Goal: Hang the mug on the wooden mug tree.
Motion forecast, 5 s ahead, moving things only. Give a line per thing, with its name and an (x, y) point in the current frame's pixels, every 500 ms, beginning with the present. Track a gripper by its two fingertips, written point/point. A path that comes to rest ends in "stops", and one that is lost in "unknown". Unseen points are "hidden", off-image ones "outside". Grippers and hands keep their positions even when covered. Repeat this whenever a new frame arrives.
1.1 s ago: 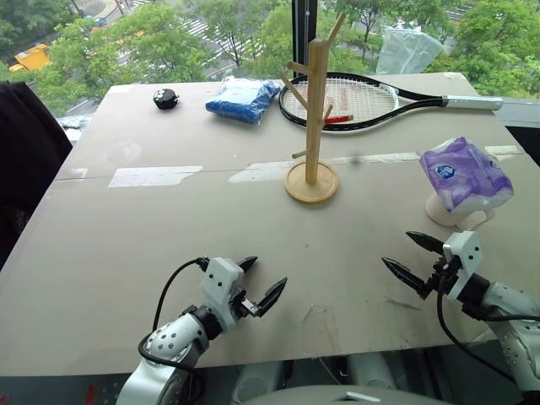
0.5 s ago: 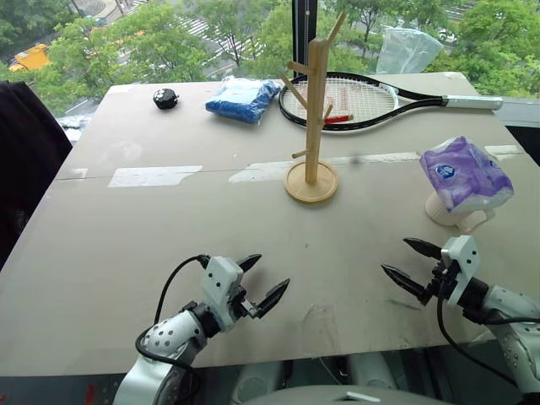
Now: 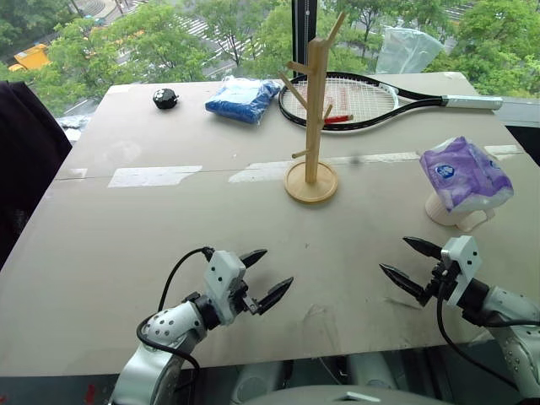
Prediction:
purple tissue pack: (466, 175) (472, 177) (480, 180) (489, 183) (506, 174) (533, 160) hidden (537, 272) hidden hidden hidden
pale pink mug: (461, 199) (467, 202) (475, 205) (483, 208) (483, 208) (483, 208) (475, 202) (474, 202) (478, 204) (468, 208) (459, 212)
left gripper: (267, 250)/(294, 277) (287, 231)/(310, 266) (310, 210)/(329, 253) (333, 189)/(348, 240) (340, 189)/(354, 242) (347, 188)/(361, 244) (368, 212)/(369, 272) (371, 216)/(369, 275) (373, 213)/(373, 270) stops
right gripper: (402, 237)/(379, 264) (433, 218)/(406, 241) (473, 194)/(441, 212) (512, 171)/(476, 184) outside outside outside outside (512, 231)/(472, 240) (496, 229)/(471, 236) (479, 226)/(469, 231)

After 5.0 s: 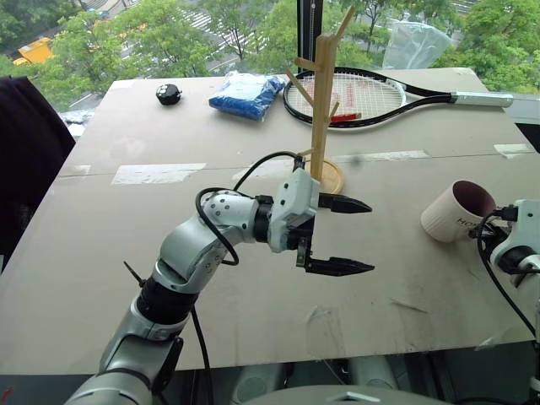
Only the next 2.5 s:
pale pink mug: (459, 212) (425, 181) (388, 150) (364, 137) (351, 139) (334, 149)
left gripper: (372, 209)/(375, 267) (321, 193)/(342, 233) (274, 181)/(310, 203) (277, 180)/(314, 204) (277, 177)/(315, 203) (279, 181)/(316, 207)
right gripper: (479, 226)/(469, 231) (437, 168)/(430, 174) (391, 110)/(389, 116) (366, 98)/(365, 104) (356, 92)/(354, 107) (357, 79)/(349, 123)

